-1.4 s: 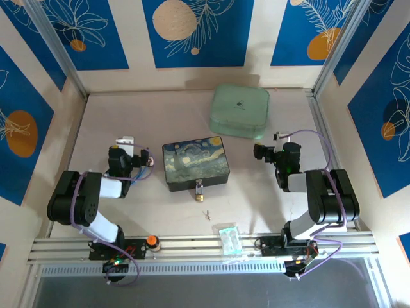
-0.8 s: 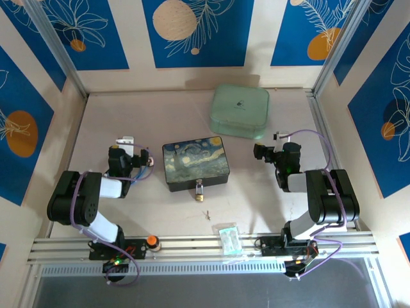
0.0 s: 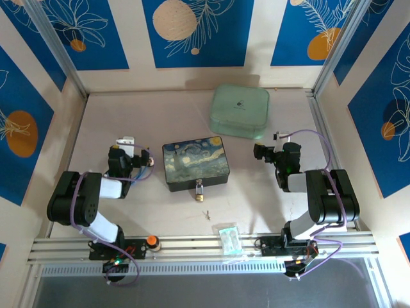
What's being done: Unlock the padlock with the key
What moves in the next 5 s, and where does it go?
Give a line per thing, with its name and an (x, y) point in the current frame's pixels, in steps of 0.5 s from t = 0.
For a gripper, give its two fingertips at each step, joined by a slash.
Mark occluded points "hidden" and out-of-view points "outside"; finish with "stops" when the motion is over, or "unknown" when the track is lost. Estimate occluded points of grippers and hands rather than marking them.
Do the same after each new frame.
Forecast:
robot's left gripper: (121, 146)/(143, 147) (110, 137)/(133, 133) (133, 149)/(149, 141) (155, 174)/(174, 171) (166, 194)/(185, 193) (169, 196)/(187, 194) (168, 197)/(187, 194) (168, 198)/(186, 195) (168, 197)/(186, 194) (171, 196)/(187, 193) (172, 196)/(188, 193)
robot's right gripper: (260, 144)/(280, 144) (261, 136)/(283, 136) (251, 150)/(270, 152) (220, 195)/(236, 192) (206, 211)/(217, 208) (204, 218)/(211, 215) (209, 217)/(216, 215) (210, 216)/(215, 214) (211, 215)/(213, 215) (212, 214)/(213, 213) (216, 216)/(220, 215)

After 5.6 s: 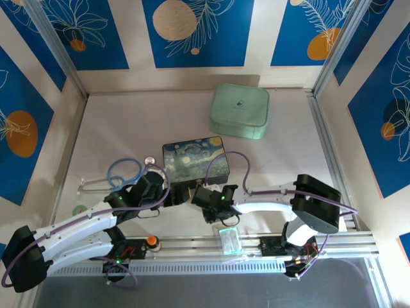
small metal keys: hidden hidden (238, 224) (238, 224) (238, 224) (238, 224) (238, 225) (238, 227) (238, 223) (235, 213) (227, 196)
robot's left gripper: (172, 196)/(188, 193) (172, 196)/(188, 193) (172, 196)/(189, 193) (175, 196)/(192, 193) (176, 196)/(193, 193) (176, 196)/(193, 193) (175, 196)/(193, 193) (175, 196)/(192, 193) (174, 197)/(192, 193) (177, 195)/(193, 191) (193, 191)/(203, 185)
robot's right gripper: (211, 215)/(217, 213) (213, 215)/(216, 214) (219, 209)/(221, 209) (239, 215)/(249, 214) (240, 221)/(247, 222) (243, 222)/(247, 222) (241, 222)/(246, 223) (241, 224)/(244, 225) (243, 223)/(244, 224) (238, 208)/(238, 208) (228, 187)/(228, 187)

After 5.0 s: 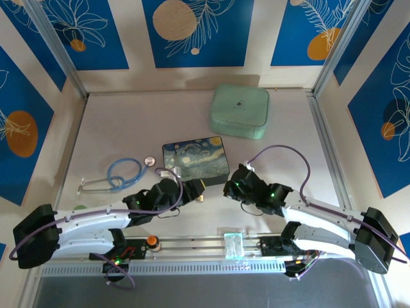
small metal keys: (227, 196) (220, 189) (215, 189) (211, 192) (211, 192) (212, 192) (214, 192) (216, 191) (213, 184) (209, 176) (206, 168)
robot's left gripper: (193, 191)/(203, 185) (201, 186)/(207, 180) (208, 187)/(212, 175) (215, 188)/(217, 175) (216, 185)/(217, 178) (217, 185)/(217, 180) (218, 188)/(219, 182) (217, 187)/(217, 185) (214, 185)/(214, 185) (208, 162)/(208, 162) (207, 158)/(207, 158)
robot's right gripper: (228, 187)/(228, 187) (221, 177)/(221, 177) (219, 179)/(219, 179) (212, 183)/(212, 183) (213, 186)/(213, 186) (215, 187)/(215, 187) (218, 188)/(218, 188) (220, 187)/(220, 187) (218, 184)/(229, 186) (215, 173)/(218, 175) (208, 170)/(209, 170)

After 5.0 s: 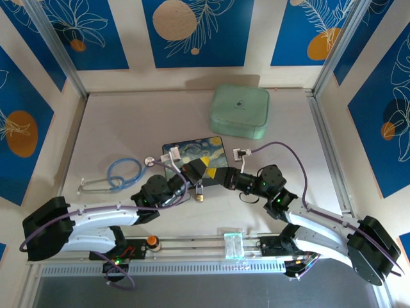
small metal keys: (206, 168) (205, 170) (204, 171) (203, 171) (203, 171) (206, 175) (210, 179) (217, 185) (216, 188) (215, 191) (215, 193)
robot's left gripper: (207, 158)/(207, 158) (205, 158)/(205, 158) (202, 161)/(202, 161) (202, 159)/(202, 159) (202, 159)/(202, 159) (196, 162)/(203, 156) (185, 169)/(201, 167) (190, 192)/(204, 191) (192, 194)/(203, 194) (195, 194)/(202, 194) (196, 194)/(200, 193)
robot's right gripper: (208, 170)/(209, 170) (207, 170)/(207, 170) (207, 172)/(207, 172) (205, 169)/(206, 170) (204, 170)/(204, 170) (208, 171)/(208, 171) (214, 179)/(214, 179) (220, 187)/(221, 187) (222, 190)/(222, 190) (220, 192)/(220, 192) (217, 195)/(217, 195)

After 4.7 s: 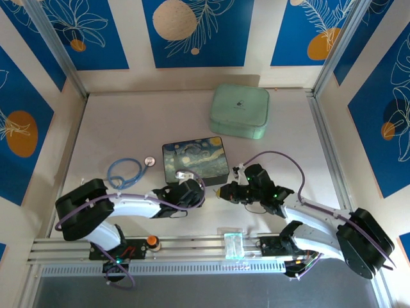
small metal keys: (215, 192) (215, 194) (215, 198) (215, 200) (214, 200) (213, 201) (210, 201) (208, 201) (206, 200) (205, 197) (205, 196)
robot's right gripper: (218, 193)/(219, 193) (217, 195)/(217, 195) (218, 201)/(219, 201) (218, 200)/(218, 200) (218, 201)/(218, 201) (216, 201)/(216, 201) (213, 201)/(213, 201) (210, 202)/(210, 202) (209, 200)/(209, 200) (207, 196)/(207, 196) (207, 194)/(207, 194)

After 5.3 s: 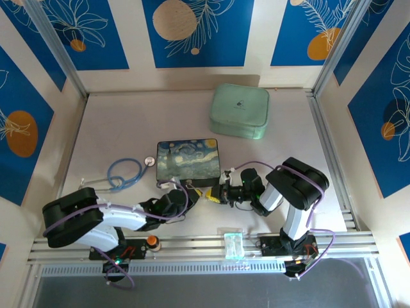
small metal keys: (205, 195) (205, 197) (208, 198) (208, 193) (208, 191) (210, 187) (209, 187) (219, 175) (216, 175) (212, 173) (209, 172)
robot's left gripper: (198, 194)/(198, 193) (197, 194)/(198, 193) (193, 197)/(200, 188) (197, 190)/(202, 183) (200, 190)/(203, 183) (204, 186)/(205, 182) (208, 184)/(208, 183) (207, 176)/(207, 176) (209, 166)/(210, 166) (212, 161)/(212, 161) (211, 161)/(211, 161)
robot's right gripper: (207, 193)/(207, 194) (207, 194)/(207, 194) (210, 195)/(210, 195) (211, 188)/(211, 188) (213, 183)/(213, 183) (214, 183)/(214, 183) (213, 183)/(213, 183) (221, 171)/(229, 177) (217, 172)/(220, 171) (212, 174)/(212, 170) (209, 169)/(208, 168)

